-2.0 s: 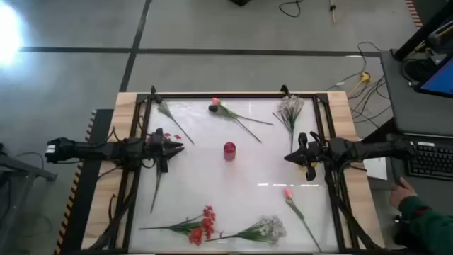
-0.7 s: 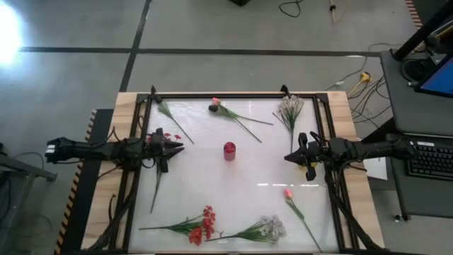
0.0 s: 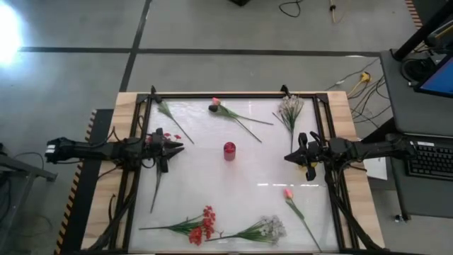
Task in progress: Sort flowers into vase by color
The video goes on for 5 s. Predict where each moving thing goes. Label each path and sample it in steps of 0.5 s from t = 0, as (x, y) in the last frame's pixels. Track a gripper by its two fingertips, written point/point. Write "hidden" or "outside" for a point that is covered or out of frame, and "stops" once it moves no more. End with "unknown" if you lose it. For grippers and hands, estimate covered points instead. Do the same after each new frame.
pink tulip: (302, 217) (302, 217) (302, 217) (302, 217) (302, 217) (302, 217) (302, 217) (299, 215) (291, 210) (284, 205) (239, 132)
robot's right gripper: (284, 159)/(284, 159) (284, 147)/(284, 147) (285, 145)/(285, 145) (284, 151)/(284, 151) (280, 156)/(280, 156) (278, 157)/(278, 157) (285, 184)/(285, 184) (291, 205)/(296, 202) (290, 204)/(293, 202) (268, 181)/(268, 181) (234, 117)/(234, 117)

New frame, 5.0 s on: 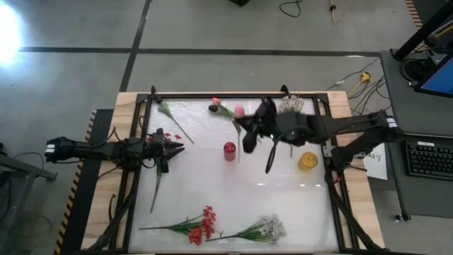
pink tulip: (239, 132) (227, 120) (227, 123) (226, 129) (225, 136) (225, 141) (224, 144) stops
pink tulip: (236, 120) (236, 120) (236, 120) (236, 120) (236, 120) (236, 120) (236, 120) (236, 120) (236, 120) (244, 127) (248, 132)
black tulip: (240, 116) (240, 116) (240, 116) (240, 116) (240, 116) (240, 116) (240, 116) (240, 116) (240, 116) (244, 122) (248, 126)
robot's left gripper: (183, 146)/(184, 149) (183, 146)/(184, 149) (183, 142)/(184, 144) (179, 132)/(179, 134) (178, 120)/(180, 123) (177, 114)/(179, 117) (174, 113)/(176, 116) (178, 115)/(180, 118) (184, 111)/(186, 114) stops
robot's right gripper: (234, 117)/(234, 117) (223, 108)/(223, 108) (221, 111)/(221, 111) (222, 118)/(223, 118) (220, 133)/(224, 127) (237, 144)/(242, 136) (255, 135)/(260, 127) (255, 134)/(261, 128) (255, 135)/(257, 133) (261, 137)/(261, 137) (271, 146)/(272, 145)

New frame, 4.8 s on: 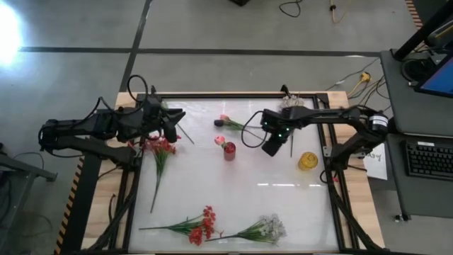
pink tulip: (248, 132) (249, 133) (249, 132) (248, 132) (247, 126) (245, 117) (246, 110) (237, 126) (233, 118) (231, 112) (230, 114)
robot's left gripper: (183, 110)/(185, 113) (183, 110)/(185, 113) (184, 111)/(186, 114) (184, 112)/(186, 114) (184, 112)/(186, 114) (184, 112)/(186, 114) (195, 114)/(197, 117) (202, 119)/(203, 122) (198, 118)/(199, 121) stops
robot's right gripper: (272, 145)/(272, 145) (251, 139)/(254, 134) (242, 133)/(245, 128) (240, 123)/(242, 119) (240, 127)/(241, 125) (238, 115)/(238, 115) (242, 108)/(242, 108) (235, 126)/(235, 126) (232, 113)/(232, 113) (230, 109)/(231, 109) (227, 112)/(227, 112)

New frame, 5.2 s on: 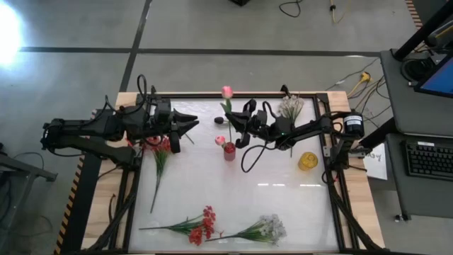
pink tulip: (228, 116) (224, 119) (221, 136) stops
red flower bunch: (185, 226) (185, 226) (185, 226) (185, 226) (185, 226) (185, 226) (185, 226) (185, 226) (193, 228) (207, 210) (223, 194)
robot's left gripper: (198, 118)/(199, 122) (197, 117)/(198, 121) (191, 121)/(192, 124) (186, 133)/(187, 136) (184, 177)/(184, 181) (179, 217)/(179, 221) (172, 228)/(173, 232) (176, 224)/(176, 233) (186, 227)/(186, 228) (199, 212)/(199, 212) (220, 206)/(220, 206)
robot's right gripper: (226, 114)/(226, 113) (222, 118)/(222, 118) (220, 130)/(221, 123) (239, 136)/(239, 126) (245, 147)/(245, 139) (251, 164)/(250, 155) (263, 188)/(261, 179) (269, 199)/(270, 190) (271, 204)/(271, 196) (265, 208)/(266, 200) (246, 218)/(245, 209)

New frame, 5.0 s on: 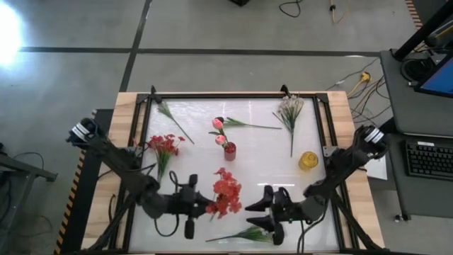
red flower bunch: (223, 194) (231, 185) (233, 182) (247, 172) (284, 144) (307, 124) (312, 125) (313, 125) (312, 126) (311, 128) (309, 131)
robot's left gripper: (220, 206)/(220, 206) (232, 196)/(232, 196) (233, 189)/(233, 190) (221, 180)/(221, 192) (197, 175)/(198, 185) (201, 177)/(203, 186) (201, 172)/(203, 180) (201, 170)/(204, 178) (201, 170)/(204, 178) (199, 169)/(202, 177) (189, 163)/(192, 171)
robot's right gripper: (246, 218)/(245, 209) (228, 197)/(230, 186) (224, 190)/(226, 184) (236, 183)/(236, 183) (284, 139)/(285, 139) (302, 126)/(302, 126) (308, 126)/(308, 125) (309, 129)/(309, 128) (307, 127)/(307, 127) (305, 131)/(308, 129) (304, 138)/(310, 133)

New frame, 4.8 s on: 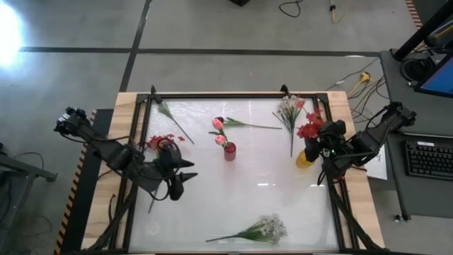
robot's left gripper: (194, 165)/(197, 173) (182, 162)/(185, 169) (183, 165)/(187, 173) (183, 165)/(187, 173) (188, 168)/(191, 176) (192, 177)/(195, 185) (201, 201)/(204, 209) (223, 227)/(223, 237) stops
robot's right gripper: (304, 135)/(309, 130) (305, 149)/(310, 143) (310, 160)/(314, 153) (308, 171)/(312, 165) (306, 184)/(309, 177) (306, 200)/(310, 193) (299, 216)/(303, 209) (280, 237)/(281, 228) (267, 242)/(267, 231) (260, 239)/(259, 231) (261, 232)/(260, 230)

